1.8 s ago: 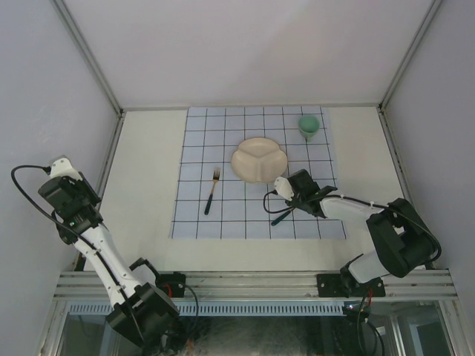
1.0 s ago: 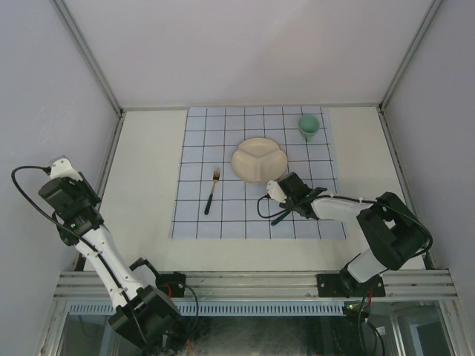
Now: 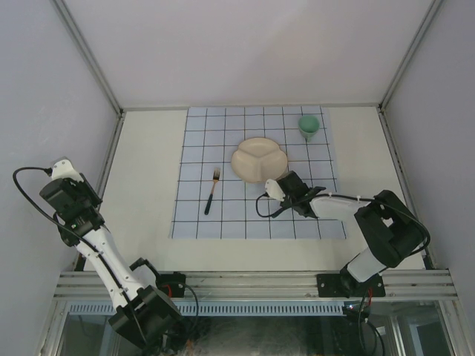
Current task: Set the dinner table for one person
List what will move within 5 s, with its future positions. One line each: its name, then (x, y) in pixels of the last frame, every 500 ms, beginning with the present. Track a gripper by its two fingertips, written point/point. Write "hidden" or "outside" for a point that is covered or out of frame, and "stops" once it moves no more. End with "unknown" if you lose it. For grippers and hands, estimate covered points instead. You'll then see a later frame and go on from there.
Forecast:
gold spoon with dark green handle: (292, 205) hidden hidden (311, 191) (313, 192) (314, 192) (314, 192) (315, 194) (310, 215) (306, 238) hidden
robot's left gripper: (81, 196)/(90, 192) (81, 196)/(90, 192) (82, 195)/(90, 191) (82, 195)/(90, 191) (85, 198)/(93, 194) (76, 207)/(85, 202) (69, 217)/(77, 211) (58, 222)/(66, 216) (62, 221)/(70, 214) (71, 213)/(80, 207) (66, 215)/(75, 209)
robot's right gripper: (304, 196)/(304, 194) (311, 184)/(311, 184) (318, 188)/(318, 187) (322, 205)/(323, 205) (319, 205)/(327, 193) (293, 182)/(299, 171) (291, 181)/(295, 174) (291, 181)/(291, 180) (275, 204)/(276, 203) (278, 245)/(277, 244) (292, 238)/(291, 238)

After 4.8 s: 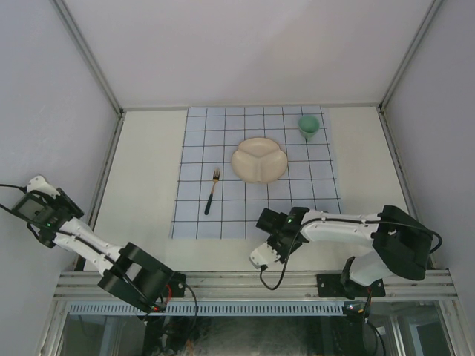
robot's left gripper: (67, 214)/(76, 208) (64, 216)/(73, 210) (61, 216)/(70, 209) (66, 212)/(75, 206) (60, 205)/(70, 199) (63, 203)/(73, 197) (62, 203)/(72, 197) stops
robot's right gripper: (287, 245)/(287, 244) (287, 227)/(286, 227) (282, 220)/(261, 204) (272, 199)/(290, 184) (267, 213)/(290, 209) (272, 206)/(293, 210) (268, 206)/(291, 207) (269, 212)/(293, 213) (276, 214)/(293, 216) (285, 215)/(286, 215) (294, 204)/(296, 204)

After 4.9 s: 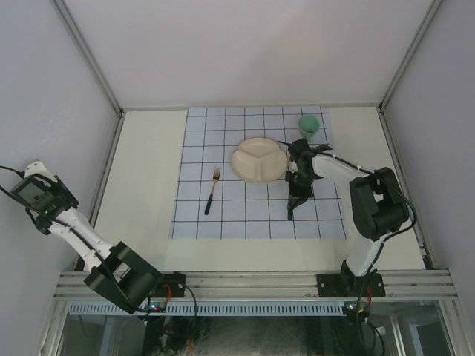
gold spoon with dark green handle: (292, 197) (298, 194) (304, 191) (302, 189) stops
robot's left gripper: (58, 204)/(68, 198) (59, 202)/(69, 196) (59, 200)/(69, 195) (59, 200)/(69, 194) (60, 199)/(70, 194) (60, 199)/(70, 194) (104, 184)/(116, 181) (165, 192)/(175, 195) (191, 203)/(199, 207) (206, 200)/(213, 205) (207, 201)/(212, 204)
robot's right gripper: (291, 207)/(292, 207) (305, 205)/(306, 205) (307, 201)/(309, 201) (306, 200)/(307, 200) (302, 198)/(303, 198) (293, 198)/(312, 196) (330, 166)/(361, 165) (356, 184)/(387, 188) (354, 186)/(385, 190) stops

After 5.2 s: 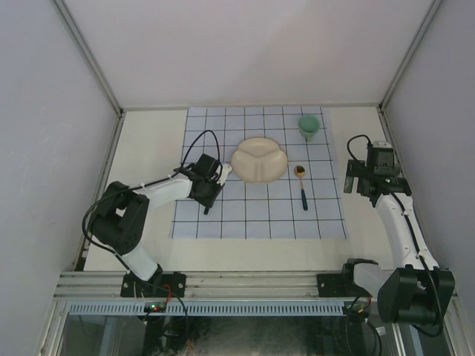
gold fork with dark green handle: (214, 192) (217, 192) (203, 179) (206, 185) (211, 189) stops
robot's left gripper: (208, 203)/(212, 205) (210, 202)/(210, 202) (199, 190)/(199, 190) (205, 197)/(205, 197) (210, 201)/(210, 201) (200, 196)/(224, 198) (180, 168)/(206, 168) (120, 179)/(151, 173) (101, 204)/(130, 190) (128, 210)/(155, 202) (125, 209)/(150, 199)
robot's right gripper: (353, 187)/(383, 191) (353, 187)/(383, 191) (352, 188)/(382, 191) (352, 188)/(382, 192) (351, 189)/(381, 192) (350, 189)/(380, 192) (347, 188)/(377, 191) (353, 168)/(386, 172) (340, 194)/(370, 192) (324, 206)/(351, 201) (324, 201)/(350, 196)

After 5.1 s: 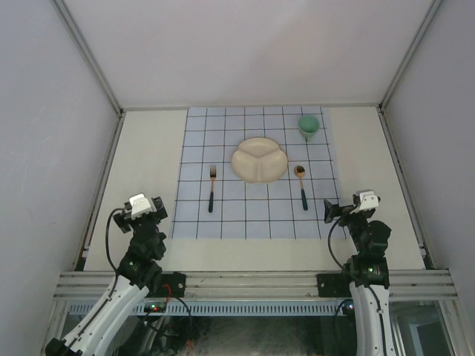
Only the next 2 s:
robot's left gripper: (124, 209)/(150, 199) (126, 210)/(152, 201) (133, 205)/(160, 199) (127, 206)/(154, 199) (129, 205)/(156, 198)

